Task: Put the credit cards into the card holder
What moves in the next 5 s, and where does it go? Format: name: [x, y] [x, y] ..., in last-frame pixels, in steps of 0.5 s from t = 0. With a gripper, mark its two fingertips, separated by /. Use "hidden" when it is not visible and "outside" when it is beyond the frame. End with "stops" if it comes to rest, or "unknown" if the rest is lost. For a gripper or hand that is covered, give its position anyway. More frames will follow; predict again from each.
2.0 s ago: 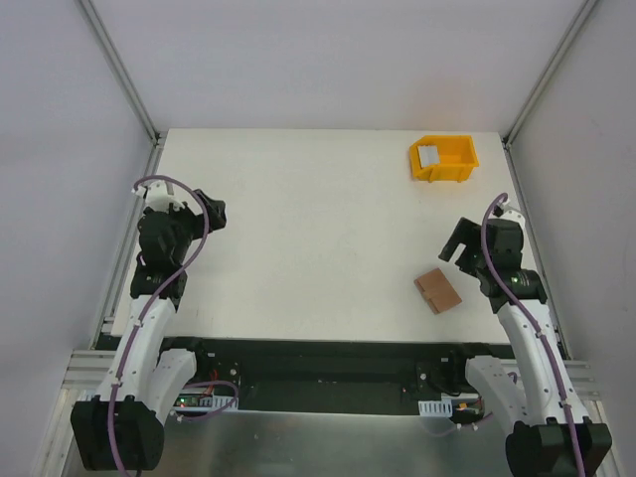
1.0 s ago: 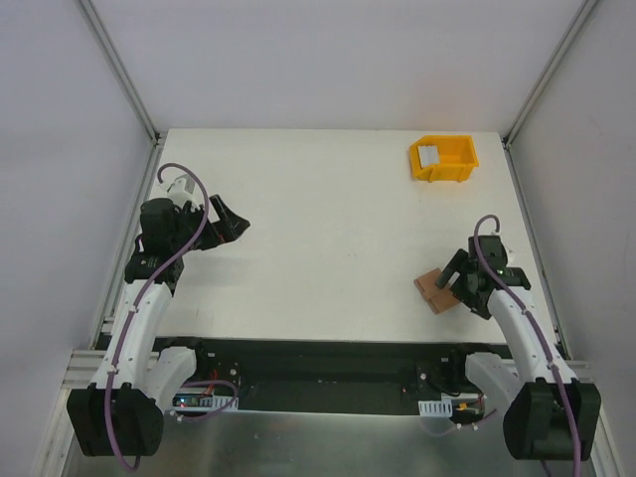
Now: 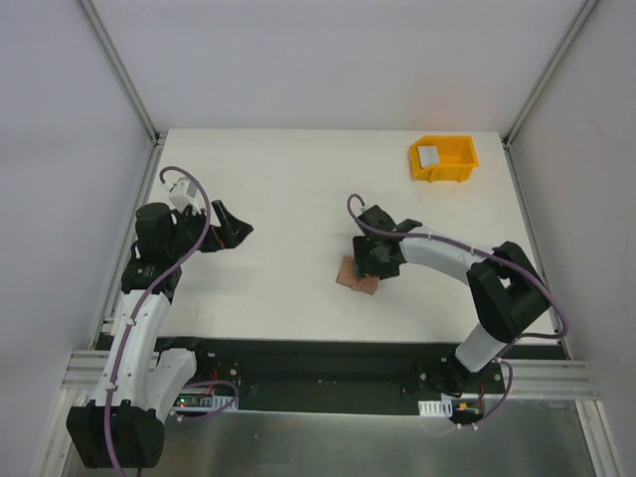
brown leather card holder: [358, 275] [336, 281] stops
yellow bin with cards: [443, 158] [443, 158] [443, 158] [443, 158] [443, 158] [443, 159] [436, 166] [412, 183] [395, 193] [386, 198] [372, 206]
robot's left gripper: [225, 227]/[251, 225] [226, 228]/[252, 225] [227, 228]/[253, 226] [230, 232]/[255, 229] [231, 233]/[255, 229] [231, 233]/[255, 229] [231, 233]/[256, 229] [232, 234]/[256, 230] [234, 238]/[258, 232] [234, 238]/[258, 233] [235, 249]/[258, 241]
robot's right gripper: [360, 278]/[379, 277] [338, 261]/[367, 257] [428, 180]/[459, 196] [454, 153]/[472, 172] [455, 152]/[470, 171] [453, 160]/[464, 174] [447, 172]/[457, 185] [418, 191]/[429, 204] [394, 199]/[404, 212] [385, 204]/[393, 214] [370, 218]/[378, 226]

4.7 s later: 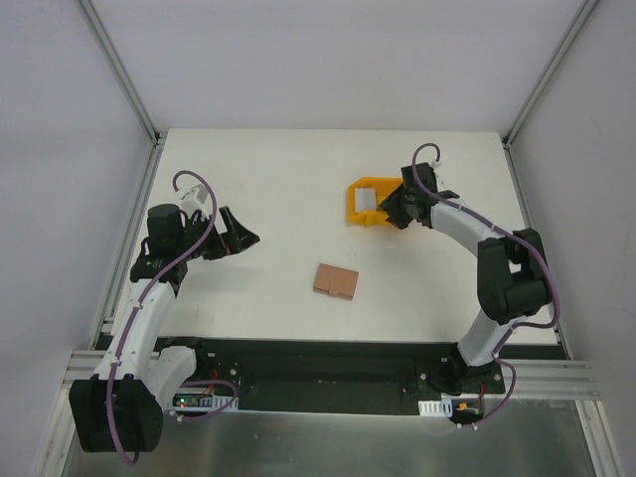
brown leather card holder: [336, 281] [336, 281] [336, 281] [336, 281] [336, 281] [336, 281] [338, 280] hidden hidden [335, 301] [336, 302]
yellow bin with cards: [381, 202] [364, 210] [350, 217] [345, 220] stops
robot's left gripper: [235, 241]/[258, 235] [237, 254]/[259, 245] [256, 264]/[281, 258] [265, 270]/[291, 264] [279, 279]/[302, 275] [306, 282]/[318, 281] [317, 289]/[324, 290] [280, 272]/[307, 272] [243, 283]/[272, 273] [229, 287]/[256, 272] [234, 289]/[262, 279]
robot's right gripper: [379, 210]/[387, 218] [362, 222]/[370, 229] [354, 226]/[362, 233] [345, 230]/[361, 241] [356, 266]/[374, 273] [348, 279]/[360, 285] [351, 278]/[351, 278] [389, 269]/[389, 269] [365, 280]/[365, 280] [331, 303]/[332, 303] [324, 324]/[337, 315]

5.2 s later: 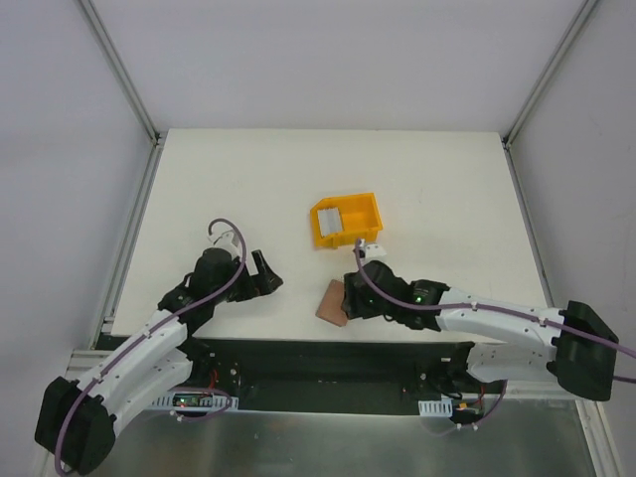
robot's left gripper: [255, 286]/[282, 280] [295, 292]/[313, 290] [320, 296]/[330, 294] [324, 296]/[330, 294] [326, 296]/[327, 296] stops
robot's right gripper: [342, 307]/[358, 303] [347, 308]/[360, 311] [340, 305]/[349, 308] [338, 306]/[345, 308] [341, 306]/[350, 308] [337, 298]/[345, 296] [333, 308]/[339, 306] [331, 309]/[335, 307] [331, 305]/[336, 303] [329, 294]/[334, 292] [330, 304]/[335, 302]

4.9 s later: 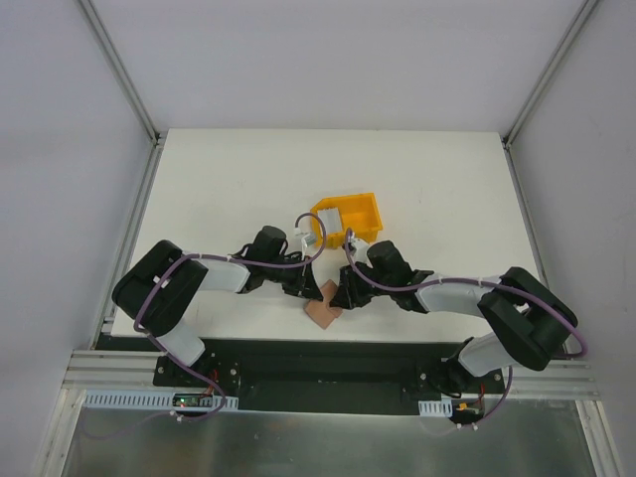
brown leather card holder: [325, 304] [321, 305] [317, 303] [311, 297] [306, 292] [301, 291] stops
robot's left gripper: [323, 296]/[324, 296] [321, 295]/[322, 295] [314, 295]/[314, 295] [307, 293]/[307, 293] [299, 288]/[300, 288] stops
robot's right gripper: [330, 303]/[335, 301] [329, 310]/[331, 309] [326, 311]/[326, 311] [327, 320]/[328, 318] [332, 326]/[341, 320] [306, 283]/[325, 284] [317, 293]/[324, 294] [319, 296]/[329, 297] [322, 297]/[333, 297] [311, 289]/[326, 289] [318, 295]/[325, 296]

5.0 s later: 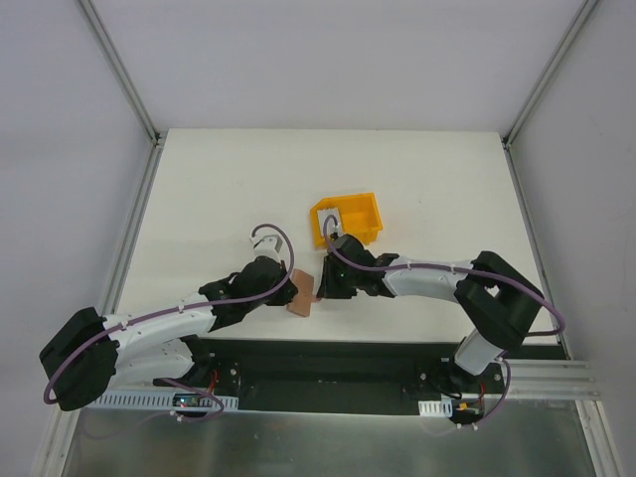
brown leather card holder: [301, 293] [302, 294] [308, 291] [311, 290] [313, 290] [314, 289] [313, 287] [306, 288] [305, 290] [306, 295] [311, 296]
robot's left gripper: [296, 288]/[297, 288] [283, 288]/[303, 288] [290, 283]/[312, 285] [307, 280]/[324, 285] [308, 283]/[320, 288] [309, 284]/[313, 285] [306, 282]/[306, 282] [302, 284]/[302, 284] [289, 290]/[289, 290] stops
robot's right gripper: [318, 295]/[324, 296] [324, 292]/[324, 292] [326, 286]/[326, 286] [327, 287]/[327, 287] [328, 285]/[328, 285] [328, 285]/[328, 285] [329, 280]/[329, 280] [321, 278]/[321, 278] [310, 281]/[310, 281] [354, 305]/[354, 305] [360, 291]/[360, 291]

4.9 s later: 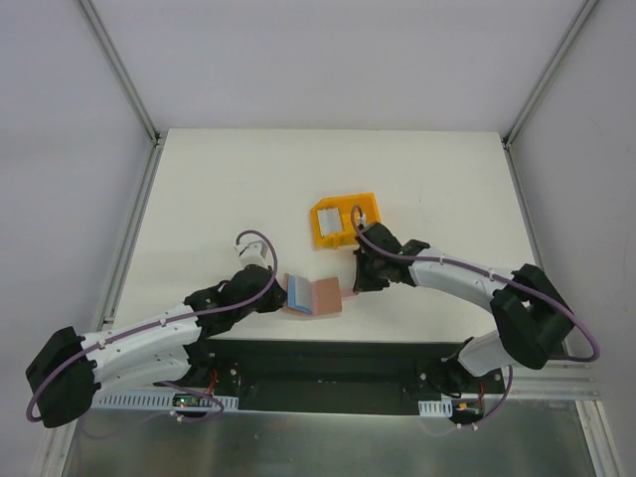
robot's right gripper: [357, 289]/[357, 289] [357, 285]/[368, 285] [331, 271]/[343, 271] [332, 288]/[344, 288] [341, 294]/[355, 294] [347, 297]/[347, 297] [333, 281]/[333, 281] [324, 281]/[324, 281] [326, 282]/[326, 282] [328, 285]/[328, 285] [333, 285]/[333, 285]

